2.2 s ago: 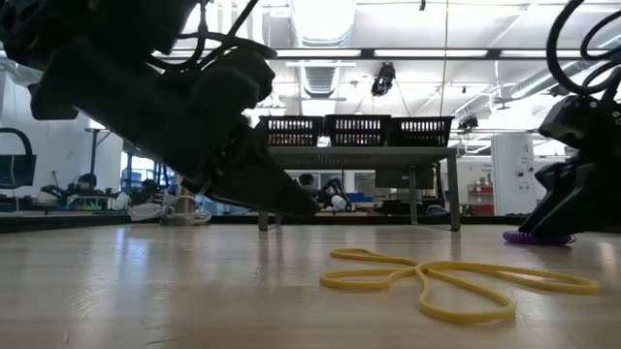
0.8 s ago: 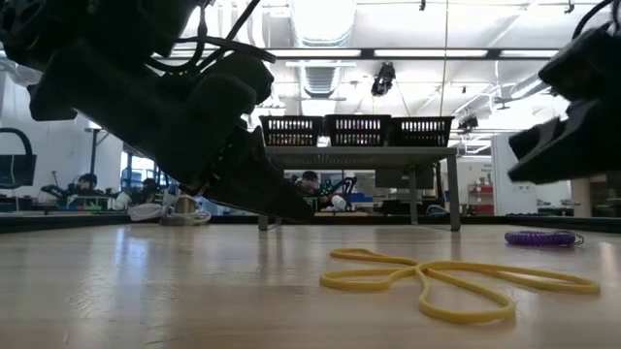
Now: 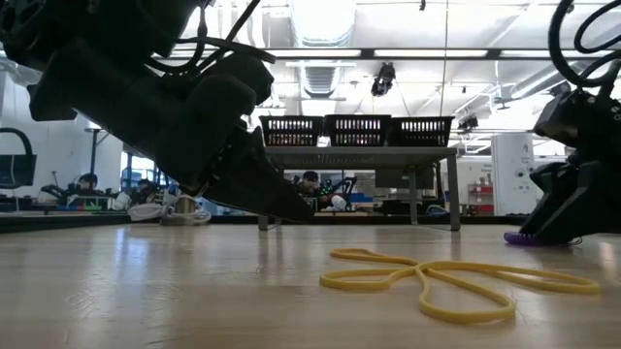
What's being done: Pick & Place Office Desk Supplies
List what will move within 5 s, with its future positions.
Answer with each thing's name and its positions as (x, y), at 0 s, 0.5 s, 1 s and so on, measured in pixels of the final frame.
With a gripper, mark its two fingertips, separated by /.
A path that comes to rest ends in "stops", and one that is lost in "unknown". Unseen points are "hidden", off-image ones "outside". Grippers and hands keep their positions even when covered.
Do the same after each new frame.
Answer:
purple coil keychain: (541, 239) (495, 144) (448, 48) hidden (349, 100) (358, 132) (358, 136) stops
yellow rubber band: (370, 269) (370, 269) (370, 269) (370, 269) (370, 269) (370, 269) (370, 269) (370, 269) (370, 269) (366, 254) (359, 227)
robot's left gripper: (306, 218)/(312, 218) (306, 218)/(311, 218) (306, 218)/(312, 218) (308, 215)/(314, 215) (305, 218)/(311, 219) (305, 218)/(311, 219) (304, 219)/(310, 220) (303, 221)/(309, 222) (329, 226)/(338, 226) (346, 264)/(355, 272) (345, 210)/(345, 210)
robot's right gripper: (543, 246)/(527, 242) (544, 256)/(542, 255) (479, 68)/(476, 69) outside (341, 102)/(342, 102) (344, 125)/(345, 126) (351, 103)/(355, 109) (388, 34)/(380, 45) (513, 95)/(495, 102) (485, 110)/(472, 115) (487, 123)/(476, 126)

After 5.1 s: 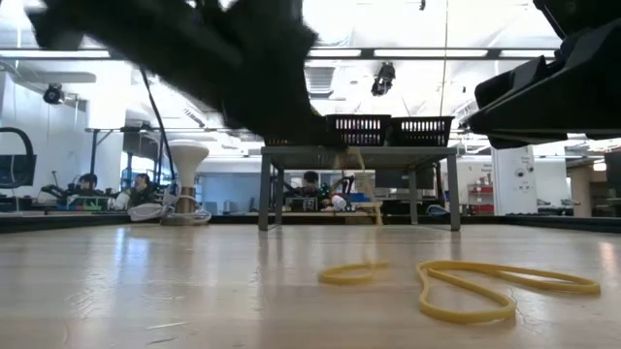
yellow rubber band: (358, 222) (358, 173) (372, 211) (380, 245) (370, 258) (369, 257) (358, 221) (311, 67) (294, 85) (291, 123) (291, 135)
robot's left gripper: (348, 155)/(348, 155) (334, 80)/(334, 80) (348, 194)/(348, 194) (357, 217)/(362, 217) (386, 214)/(399, 210) (373, 257)/(379, 268) (365, 241)/(365, 241) (319, 33)/(319, 33) (295, 73)/(295, 73) (293, 111)/(298, 110) (281, 104)/(295, 99)
robot's right gripper: (487, 124)/(476, 127) (487, 124)/(476, 128) (486, 125)/(476, 128) (487, 130)/(477, 132) (487, 130)/(477, 133) (488, 131)/(477, 134) (488, 132)/(477, 135) (486, 133)/(476, 136) (477, 136)/(468, 138) stops

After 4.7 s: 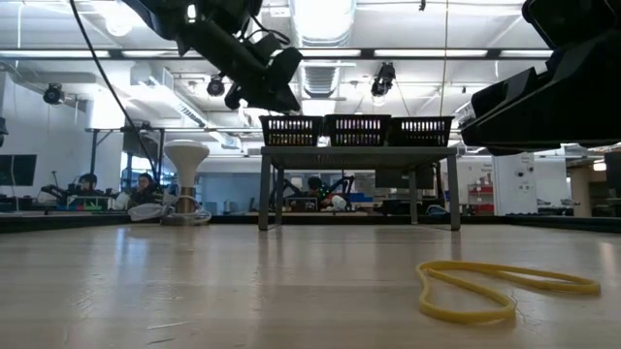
yellow rubber band: (500, 289) (500, 289) (500, 289) (500, 289) (500, 290) (498, 289) (459, 264) (395, 223) (384, 213) (379, 220) (322, 160)
robot's left gripper: (291, 112)/(299, 109) (275, 103)/(290, 98) (286, 86)/(302, 68) (296, 71)/(306, 51) (254, 138)/(259, 111) (306, 208)/(326, 201) (328, 216)/(343, 208) (355, 182)/(375, 161) (359, 183)/(368, 176) (355, 207)/(355, 206) (320, 111)/(320, 111)
robot's right gripper: (478, 137)/(469, 139) (479, 137)/(469, 140) (481, 137)/(472, 140) (531, 193)/(482, 194) (459, 256)/(427, 247) (454, 270)/(449, 269) (385, 202)/(385, 202) (371, 169)/(371, 169) (371, 169)/(371, 169) (378, 124)/(377, 126) (465, 117)/(456, 117)

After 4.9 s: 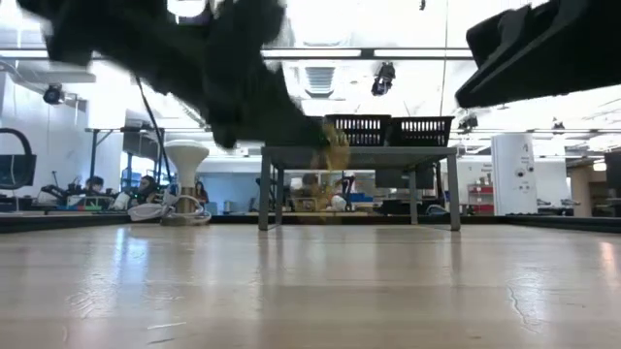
yellow rubber band: (328, 170) (297, 123) (285, 119) (287, 134) stops
robot's left gripper: (332, 156)/(333, 156) (287, 66)/(288, 65) (289, 111)/(292, 110) (274, 107)/(286, 101) (297, 95)/(306, 89) (240, 112)/(239, 99) (244, 122)/(246, 110) (243, 127)/(245, 115) (243, 127)/(245, 115) (242, 128)/(245, 116) (240, 136)/(242, 125)
robot's right gripper: (475, 102)/(464, 103) (453, 126)/(446, 125) (453, 126)/(447, 126) (455, 131)/(449, 130) (462, 160)/(456, 158) (481, 132)/(477, 133) (509, 70)/(502, 75) (515, 66)/(508, 70) (520, 45)/(514, 50) (503, 82)/(498, 85) (502, 88)/(498, 91)

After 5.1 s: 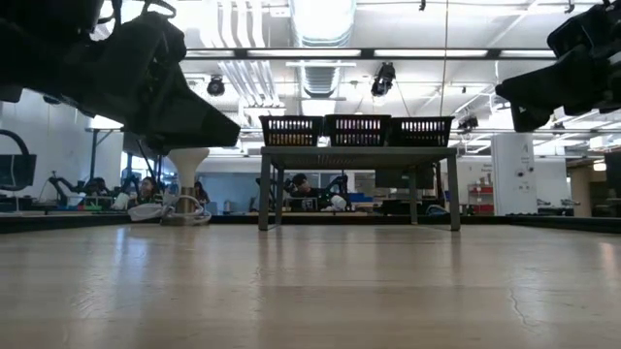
robot's left gripper: (238, 140)/(240, 131) (205, 73)/(203, 55) (152, 18)/(129, 4) (141, 70)/(118, 58) (149, 77)/(130, 64) (150, 78)/(131, 65) (149, 78)/(131, 66) (149, 76)/(130, 64) (149, 76)/(130, 65) (154, 85)/(144, 78) (149, 82)/(149, 81)

